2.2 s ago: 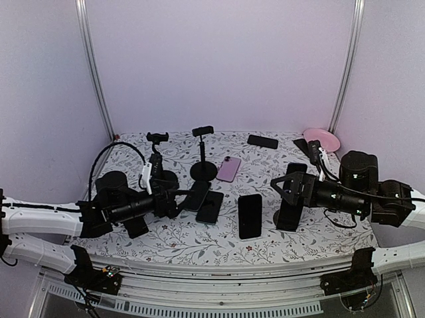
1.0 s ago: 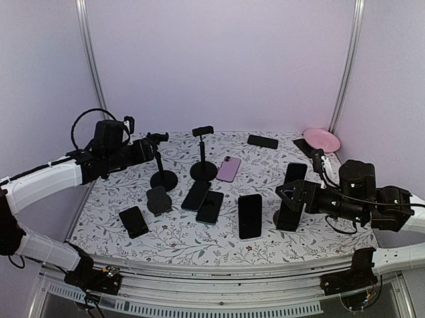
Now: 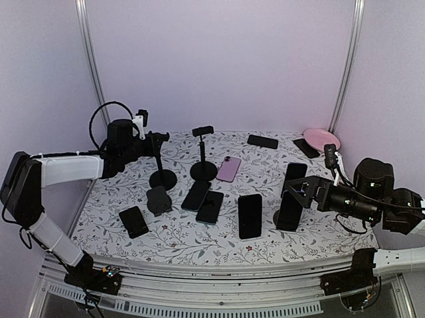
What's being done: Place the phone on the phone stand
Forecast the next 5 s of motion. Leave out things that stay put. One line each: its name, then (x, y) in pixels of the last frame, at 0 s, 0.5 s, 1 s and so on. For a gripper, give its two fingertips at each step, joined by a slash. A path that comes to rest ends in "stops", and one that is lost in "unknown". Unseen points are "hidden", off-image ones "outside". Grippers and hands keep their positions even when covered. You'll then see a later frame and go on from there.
black clamp phone stand with round base: (161, 164) (162, 163) (163, 162) (163, 151) (165, 140) (175, 173) (185, 201) (191, 208) (195, 210) (201, 213) (207, 215)
robot's left gripper: (153, 139)/(162, 138) (157, 138)/(162, 138) (158, 136)/(162, 136) (157, 126)/(161, 126) (157, 107)/(161, 109) (164, 135)/(165, 138) (168, 161)/(164, 166) (178, 169)/(174, 174) (183, 170)/(179, 175) (186, 169)/(182, 174) (186, 154)/(187, 171)
robot's right gripper: (285, 184)/(302, 187) (285, 184)/(302, 187) (283, 185)/(301, 188) (280, 186)/(298, 188) (277, 186)/(294, 184) (246, 181)/(258, 166) (215, 172)/(217, 149) (197, 160)/(198, 151) (196, 165)/(196, 161) (197, 163)/(198, 161) (205, 173)/(206, 172)

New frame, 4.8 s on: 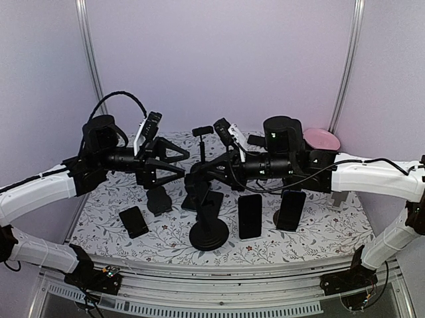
black clamp phone stand with round base: (205, 215) (207, 205) (210, 172) (222, 140) (235, 142) (236, 145) (235, 148) (215, 158) (213, 160) (213, 161) (214, 163)
black phone: (196, 196) (196, 196) (196, 196) (196, 196) hidden hidden (172, 179) (165, 172) stops
black phone with teal edge: (210, 207) (210, 207) (210, 207) (210, 207) (209, 207) (197, 202) (182, 190) (174, 183) stops
small dark grey folding stand: (159, 201) (159, 201) (159, 201) (159, 201) (159, 201) (157, 201) (151, 200) (144, 198) (133, 196) (127, 195) (127, 195)
robot's left gripper: (189, 155)/(184, 173) (166, 151)/(180, 159) (168, 169)/(183, 171) (203, 200)/(217, 205) (227, 208)/(240, 212) (215, 205)/(230, 208) (180, 198)/(196, 199) (166, 195)/(182, 196) (146, 195)/(162, 194) (155, 181)/(172, 181) (164, 175)/(181, 175)
robot's right gripper: (203, 170)/(204, 169) (210, 170)/(211, 169) (222, 111)/(223, 111) (247, 88)/(248, 88) (255, 86)/(257, 86) (258, 88)/(259, 88) (256, 92)/(257, 92) (232, 104)/(233, 104) (229, 106)/(230, 106) (228, 107)/(230, 107) (229, 111)/(230, 111)

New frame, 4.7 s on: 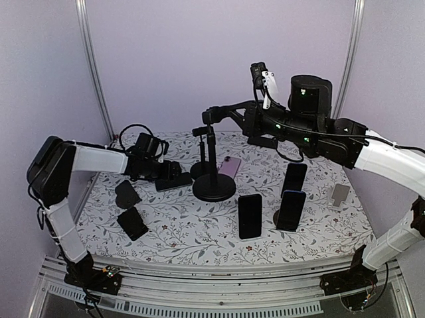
black clamp phone stand with round base: (213, 162) (214, 164) (215, 166) (216, 168) (216, 168) (217, 170) (217, 175) (204, 182) (202, 185) (204, 190) (199, 198)
black phone with teal edge: (173, 182) (175, 184) (176, 186) (177, 187) (177, 187) (177, 188) (168, 189) stops
robot's left gripper: (163, 174)/(180, 174) (164, 173)/(181, 173) (165, 182)/(182, 183) (168, 184)/(186, 187) (170, 183)/(189, 188) (171, 185)/(190, 191) (165, 185)/(178, 188) (155, 186)/(175, 190) (156, 182)/(176, 185) (159, 166)/(175, 167) (166, 176)/(177, 179)
robot's right gripper: (228, 109)/(230, 109) (230, 113)/(231, 113) (230, 116)/(232, 116) (230, 116)/(231, 116) (230, 117)/(231, 117) (232, 117)/(234, 117) (230, 123)/(231, 123) (215, 132)/(216, 131) (213, 136)/(215, 136) (217, 146)/(219, 146) (211, 157)/(212, 157)

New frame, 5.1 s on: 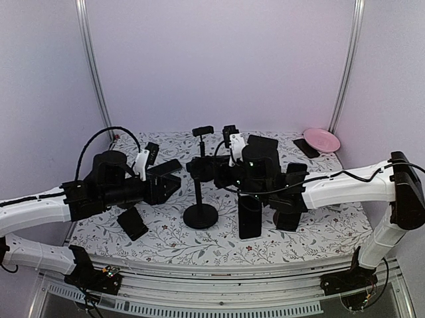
black clamp phone stand with round base: (199, 199) (198, 206) (198, 209) (198, 209) (199, 200) (196, 202) stops
robot's left gripper: (169, 181)/(180, 185) (175, 186)/(186, 191) (178, 184)/(191, 187) (175, 184)/(188, 188) (175, 181)/(187, 184) (174, 180)/(186, 183) (174, 181)/(186, 184) (174, 180)/(186, 184) (174, 181)/(186, 184) (175, 182)/(187, 185) (175, 186)/(187, 189)
robot's right gripper: (210, 159)/(211, 159) (208, 168)/(209, 168) (207, 172)/(209, 171) (207, 172)/(210, 172) (205, 171)/(210, 170) (204, 172)/(211, 171) (203, 169)/(213, 167) (203, 169)/(215, 167) (203, 167)/(216, 165) (203, 166)/(218, 164) (203, 167)/(225, 164)

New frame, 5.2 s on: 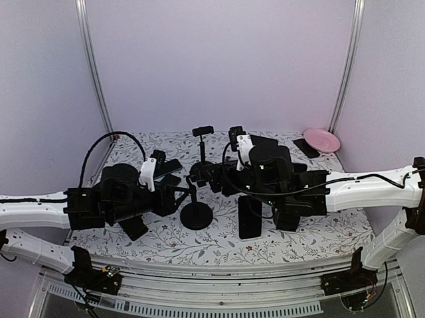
black clamp phone stand with round base: (196, 202) (196, 202) (196, 203) (196, 204) (194, 213) (191, 218) stops
robot's left gripper: (176, 189)/(188, 192) (178, 190)/(191, 192) (167, 186)/(180, 187) (167, 187)/(179, 187) (166, 189)/(179, 190) (166, 189)/(179, 190) (167, 191)/(179, 192) (168, 193)/(180, 194) (166, 194)/(178, 195) stops
robot's right gripper: (203, 169)/(225, 165) (207, 171)/(222, 168) (195, 180)/(207, 174) (191, 186)/(203, 181) (181, 198)/(193, 192) (176, 205)/(189, 199) (186, 200)/(202, 191) (195, 188)/(202, 175) (194, 194)/(196, 181) (192, 194)/(193, 183) (193, 192)/(193, 187)

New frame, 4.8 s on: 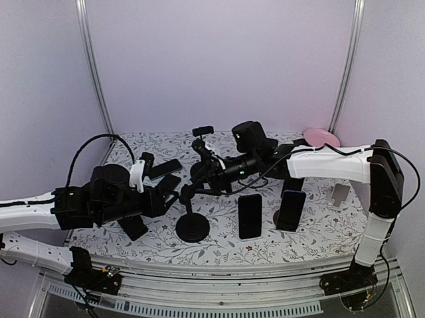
robot's left gripper: (166, 194)/(178, 195) (164, 193)/(176, 195) (162, 193)/(173, 194) (162, 195)/(174, 196) (165, 197)/(176, 199) (168, 195)/(180, 197) (169, 193)/(179, 194) (168, 190)/(179, 192) (145, 172)/(157, 172) (148, 179)/(164, 177) (153, 186)/(171, 186)
robot's right gripper: (191, 191)/(192, 182) (193, 195)/(195, 191) (195, 191)/(199, 188) (194, 191)/(199, 188) (193, 185)/(203, 181) (194, 185)/(205, 181) (196, 188)/(203, 185) (195, 187)/(205, 184) (196, 173)/(222, 168) (220, 160)/(246, 158) (235, 161)/(259, 160)

